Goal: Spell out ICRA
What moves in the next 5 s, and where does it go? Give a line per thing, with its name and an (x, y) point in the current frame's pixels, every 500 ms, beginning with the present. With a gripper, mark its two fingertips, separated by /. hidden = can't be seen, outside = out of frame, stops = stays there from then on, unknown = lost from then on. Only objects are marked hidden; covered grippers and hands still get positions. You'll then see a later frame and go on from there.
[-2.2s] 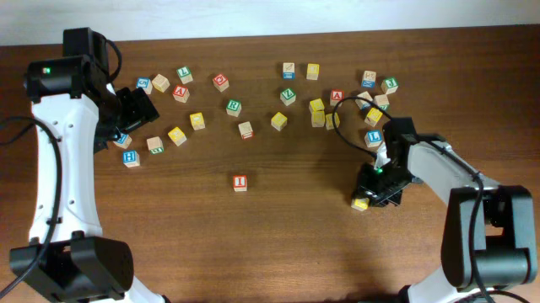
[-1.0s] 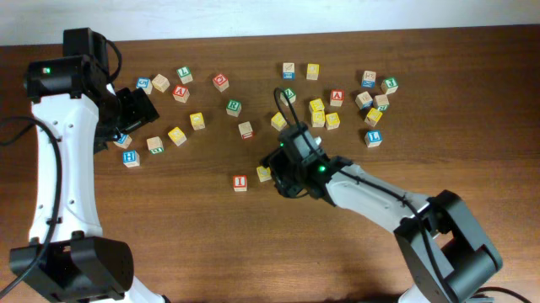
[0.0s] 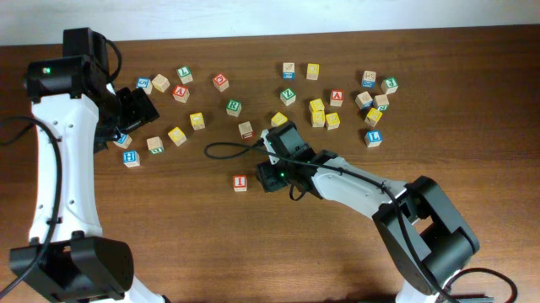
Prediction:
robot's right gripper: (258, 177)/(277, 168) (258, 178)/(267, 171) (261, 193)/(265, 185) (259, 188)/(262, 176) (273, 134)/(307, 114) (278, 105)/(302, 100) (247, 84)/(268, 84) (220, 93)/(238, 95) (222, 103)/(238, 105) (246, 105)/(261, 103) (249, 104)/(255, 102)

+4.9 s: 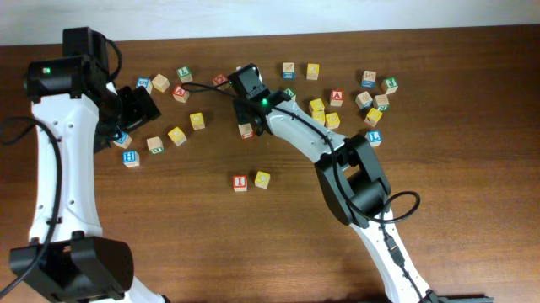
green R block: hidden hidden (293, 170) (281, 180) hidden hidden hidden (283, 171) stops
robot's right gripper: (247, 105)/(255, 103) (265, 91)/(272, 90) (287, 170)/(294, 169) (274, 180)/(282, 180) (276, 174)/(288, 172) (278, 149)/(293, 148) (319, 71)/(346, 75) (321, 91)/(343, 92) (326, 93)/(343, 94) (329, 100)/(338, 100) (342, 96)/(348, 97)

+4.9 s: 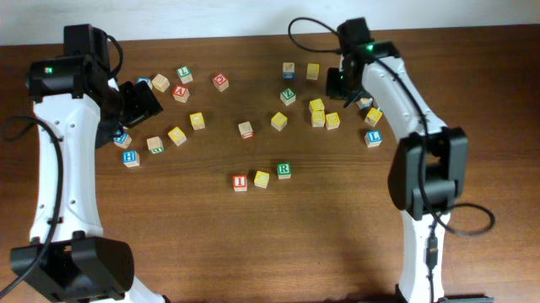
red I block: (240, 183) (240, 183) (240, 183) (240, 183) (240, 183) (240, 183) (240, 183) (240, 183) (244, 183) (248, 185) (251, 185)
red A block: hidden (329, 138) (304, 166) (305, 169) (305, 169) (305, 169) (305, 169) (305, 169) (305, 169) (301, 170) (298, 170)
robot's left gripper: (115, 136)/(155, 111) (119, 141)/(158, 115) (119, 141)/(158, 116) (119, 142)/(159, 117) (168, 143)/(169, 143) (207, 183)/(207, 183) (218, 183)/(218, 183) (227, 183)/(227, 183) (233, 181)/(233, 181) (240, 179)/(240, 179) (243, 177)/(243, 177)
robot's right gripper: (337, 93)/(342, 93) (315, 149)/(320, 149) (297, 171)/(304, 170) (296, 170)/(310, 168) (365, 124)/(380, 127) (364, 136)/(364, 136) (334, 155)/(335, 155) (323, 166)/(323, 166) (315, 171)/(315, 171) (311, 172)/(311, 172) (302, 177)/(302, 177)

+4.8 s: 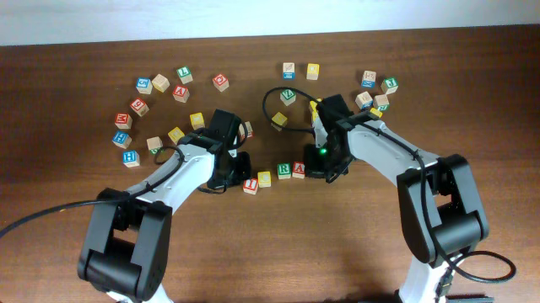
red I block: (251, 185) (251, 185) hidden hidden hidden (254, 174) (254, 174) (254, 174) (255, 175) (260, 178) (265, 181)
yellow C block: (264, 179) (265, 179) (265, 179) (266, 178) (267, 178) (267, 178) (267, 178) (267, 178) (268, 178) (272, 181) (277, 186)
robot's left gripper: (241, 179)/(241, 179) (231, 180)/(231, 180) (242, 203)/(242, 203) (250, 193)/(250, 193) (252, 196)/(252, 196) (230, 163)/(230, 163) (221, 165)/(221, 165) (222, 165)/(222, 165) (241, 159)/(241, 159) (246, 170)/(246, 170) (254, 176)/(254, 176)
robot's right gripper: (307, 175)/(307, 175) (312, 177)/(312, 177) (317, 173)/(317, 173) (316, 171)/(316, 171) (316, 171)/(316, 171) (297, 134)/(298, 134) (273, 157)/(273, 157) (276, 163)/(276, 163) (311, 149)/(312, 149) (307, 168)/(308, 168) (306, 168)/(306, 168)

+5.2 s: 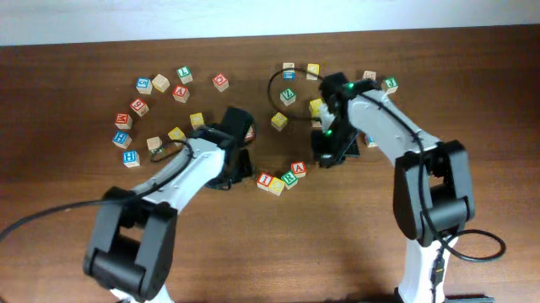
robot's left gripper: (234, 177)/(234, 177) (202, 167)/(202, 167) (189, 170)/(189, 170) (189, 170)/(189, 170) (189, 171)/(189, 171) (126, 191)/(126, 191) (123, 192)/(123, 192) (136, 186)/(136, 186) (208, 166)/(208, 166) (241, 167)/(241, 167) (251, 176)/(251, 176)
robot's right gripper: (321, 166)/(321, 166) (285, 160)/(285, 160) (282, 162)/(282, 162) (285, 172)/(286, 172) (295, 191)/(295, 191) (273, 206)/(273, 206) (277, 201)/(277, 201) (280, 190)/(280, 190) (328, 166)/(328, 166) (317, 165)/(317, 165) (314, 170)/(314, 170)

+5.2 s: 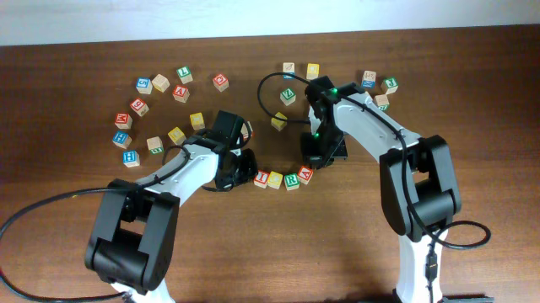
red A block: (305, 175) (301, 185) (302, 187) (302, 189) (302, 189) hidden hidden hidden hidden (301, 188) (299, 189)
robot's left gripper: (251, 177)/(251, 177) (252, 180)/(252, 180) (250, 188)/(250, 188) (191, 173)/(191, 173) (126, 200)/(126, 200) (128, 200)/(128, 200) (128, 200)/(128, 200) (128, 200)/(128, 200) (143, 196)/(143, 196) stops
robot's right gripper: (311, 167)/(311, 167) (305, 176)/(305, 176) (309, 182)/(309, 182) (295, 199)/(295, 199) (300, 199)/(300, 199) (286, 208)/(287, 208) (286, 211)/(286, 211) (286, 201)/(286, 201) (303, 192)/(303, 192) (317, 183)/(317, 183) (304, 188)/(304, 188)

